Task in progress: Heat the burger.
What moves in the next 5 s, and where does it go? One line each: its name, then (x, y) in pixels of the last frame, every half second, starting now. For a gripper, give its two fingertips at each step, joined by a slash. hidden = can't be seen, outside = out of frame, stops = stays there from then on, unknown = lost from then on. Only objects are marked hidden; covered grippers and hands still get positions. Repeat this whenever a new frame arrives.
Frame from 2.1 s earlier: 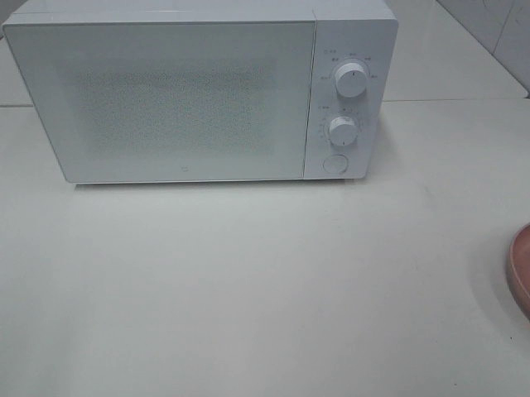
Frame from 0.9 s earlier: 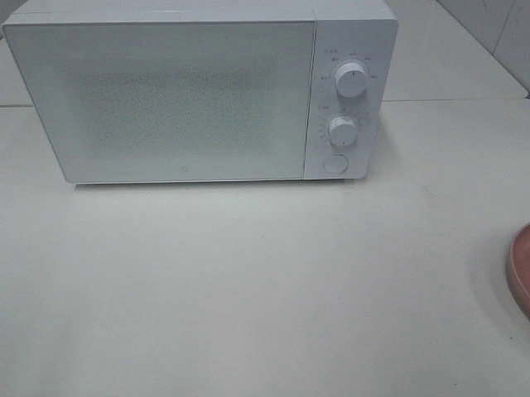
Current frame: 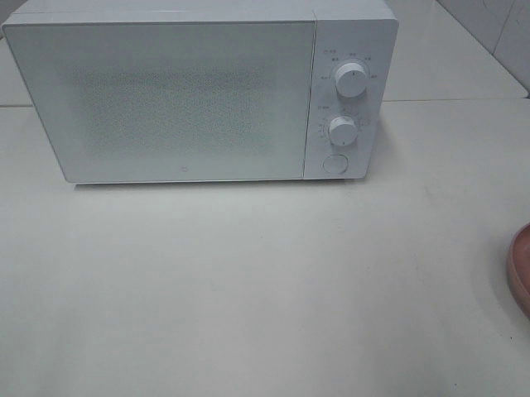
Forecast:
black robot gripper: outside (499, 113)/(504, 98) (455, 137)/(460, 124) (407, 159)/(412, 148) (370, 156)/(374, 145) (345, 144)/(349, 133) (355, 142)/(360, 131) (365, 168)/(363, 158) (359, 191)/(358, 182) (347, 184)/(345, 175) (340, 168)/(339, 159)

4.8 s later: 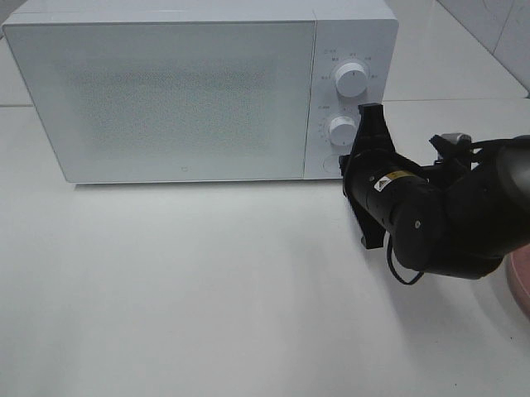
white microwave door: (171, 104) (171, 104) (171, 104) (171, 104) (169, 110) (147, 142) (97, 181) (65, 198) (60, 200) stops
black robot gripper: (344, 167)/(342, 158) (335, 170)/(334, 161) (332, 170)/(332, 162) (333, 168)/(333, 160) (332, 166)/(332, 159) (331, 165)/(331, 158) (332, 164)/(332, 157) (335, 161)/(334, 152) (340, 167)/(337, 160) (330, 192)/(330, 184) (344, 217)/(355, 211)

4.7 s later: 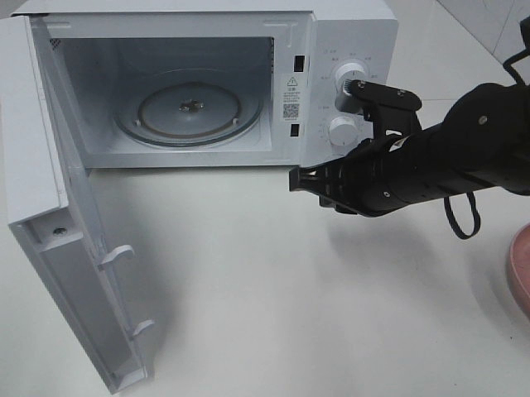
black robot gripper: (321, 204)/(325, 195) (359, 226)/(374, 222) (397, 248)/(423, 249) (448, 261)/(476, 261) (503, 271)/(528, 269) (495, 296)/(528, 287) (489, 315)/(524, 300) (501, 316)/(525, 301) (521, 311)/(528, 298) (527, 308)/(528, 296) (527, 297)/(528, 285)

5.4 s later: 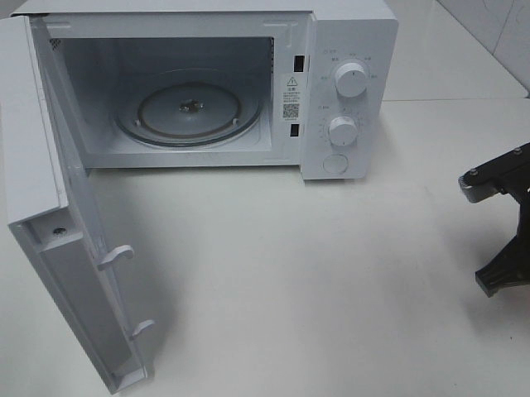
pink plate: hidden hidden (528, 246) (493, 245) (451, 242) (404, 235) (358, 227) (305, 226) (298, 207) (287, 215) (280, 200)
burger: hidden hidden hidden (504, 211) (464, 210) (405, 202) (351, 192) (291, 187) (282, 170) (268, 181) (265, 165)
black robot gripper: (528, 280)/(528, 269) (522, 280)/(528, 269) (491, 280)/(497, 268) (460, 285)/(464, 273) (435, 291)/(438, 280) (404, 288)/(406, 276) (370, 281)/(372, 269) (335, 275)/(336, 262) (338, 251)/(340, 238) (333, 254)/(336, 242) (330, 233)/(333, 221)

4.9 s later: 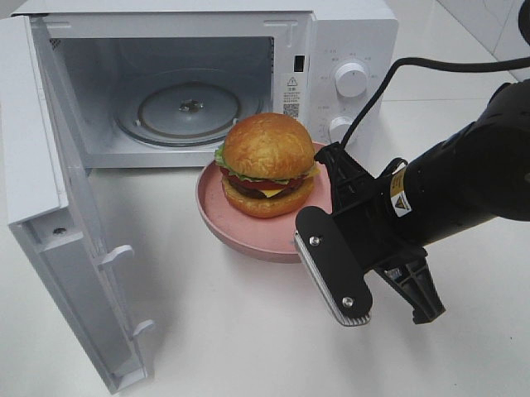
pink plate: (283, 200) (267, 198) (245, 164) (224, 147) (208, 135) (193, 122) (194, 117) (194, 103) (187, 99) (179, 98) (181, 108)
burger: (267, 165) (253, 164) (237, 127) (215, 114) (200, 102) (184, 91) (189, 88) (188, 74) (182, 71) (174, 72) (175, 82)
black robot gripper: (332, 233)/(335, 221) (321, 232)/(325, 219) (295, 193)/(298, 181) (269, 174)/(271, 163) (248, 162)/(250, 150) (226, 149)/(229, 137) (219, 144)/(220, 133) (210, 128)/(212, 118) (202, 125)/(203, 115) (193, 125)/(195, 115) (194, 135)/(196, 116)

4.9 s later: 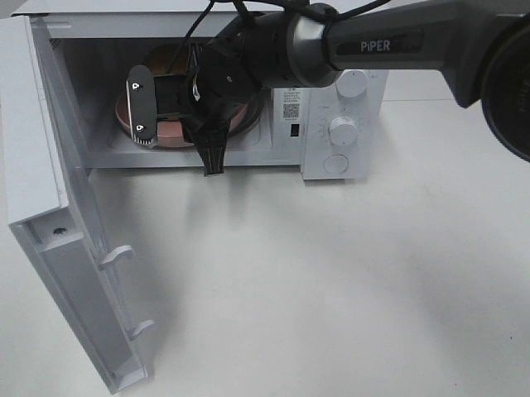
black robot gripper: (194, 132)/(195, 117) (195, 144)/(197, 109) (198, 155)/(201, 104) (215, 164)/(218, 101) (242, 181)/(251, 113) (284, 202)/(306, 132) outside outside outside outside outside

